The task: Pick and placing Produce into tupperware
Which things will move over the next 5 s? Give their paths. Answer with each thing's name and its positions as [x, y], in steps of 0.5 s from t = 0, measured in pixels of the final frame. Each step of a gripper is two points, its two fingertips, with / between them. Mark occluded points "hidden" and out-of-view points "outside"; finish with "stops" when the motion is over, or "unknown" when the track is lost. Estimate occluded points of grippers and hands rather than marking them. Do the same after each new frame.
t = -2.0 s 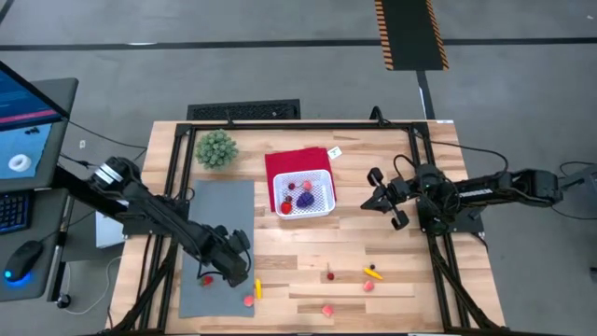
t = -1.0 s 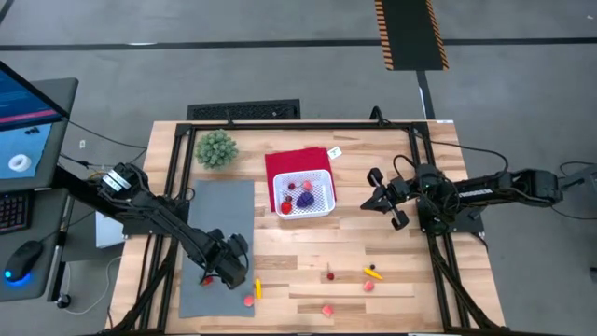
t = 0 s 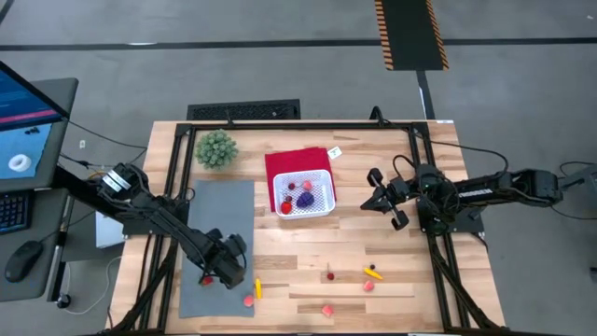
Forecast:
pink peach: [248, 301] [250, 301] [252, 299] [250, 299] [254, 298] [260, 300] stops

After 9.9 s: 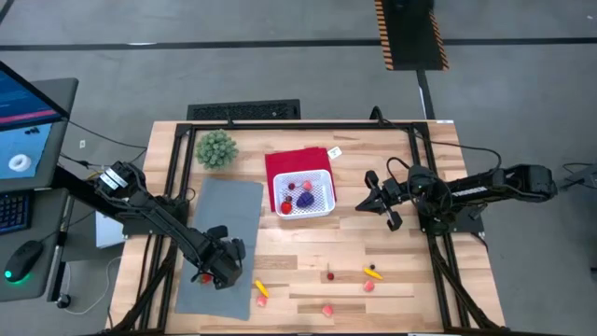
dark red cherry: hidden hidden hidden hidden hidden [236, 183] [246, 181] [271, 181] [290, 188] [289, 193] [289, 193]
robot's left gripper: [230, 257]/[231, 262] [231, 259]/[231, 260] [251, 246]/[251, 246] [241, 215]/[241, 215] [233, 196]/[233, 196] [229, 167]/[229, 167] [246, 174]/[246, 174] [277, 173]/[277, 173] [294, 182]/[294, 182] [291, 171]/[293, 175] [255, 179]/[255, 185]

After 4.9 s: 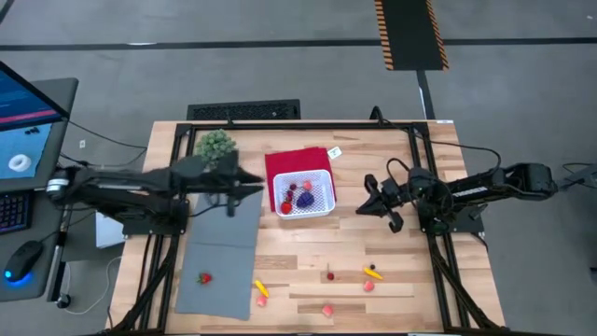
robot's left gripper: [264, 180]/[264, 186] [235, 199]/[233, 206] [234, 192]/[234, 199] [229, 186]/[229, 193] [230, 180]/[231, 186] stops
robot's right gripper: [357, 213]/[356, 211] [361, 222]/[360, 221] [358, 219]/[358, 218] [358, 219]/[357, 218] [336, 220]/[335, 219] [352, 249]/[352, 249] [364, 268]/[366, 264] [363, 273]/[367, 264] [365, 275]/[368, 268] [366, 273]/[369, 267] [366, 270]/[367, 268]

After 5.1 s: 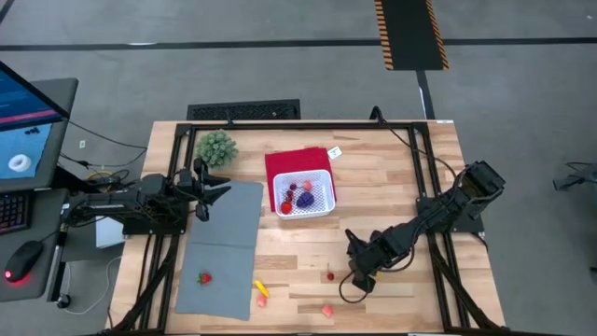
yellow banana: [371, 271] hidden [337, 207] [345, 206] [360, 204] [362, 205] [360, 195] [359, 181] stops
robot's right gripper: [363, 268]/[364, 266] [341, 248]/[341, 246] [328, 220]/[328, 217] [344, 203]/[344, 200] [357, 206]/[357, 204] [360, 210]/[359, 208] [359, 188]/[359, 187] [361, 171]/[361, 170] [362, 165]/[362, 164] [361, 165]/[361, 165] [360, 171]/[360, 170]

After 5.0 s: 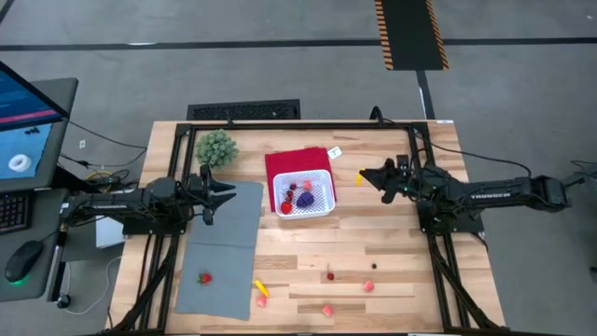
yellow banana: [359, 178] [360, 192] [353, 197] [325, 183] [307, 182] [303, 190] stops
robot's right gripper: [360, 171]/[360, 170] [359, 190]/[359, 188] [356, 200]/[356, 197] [319, 177]/[320, 175] [298, 183]/[299, 180] [297, 186]/[299, 178] [314, 194]/[314, 184] [346, 226]/[343, 217] [358, 241]/[359, 235] [371, 256]/[374, 252] [374, 266]/[378, 262]

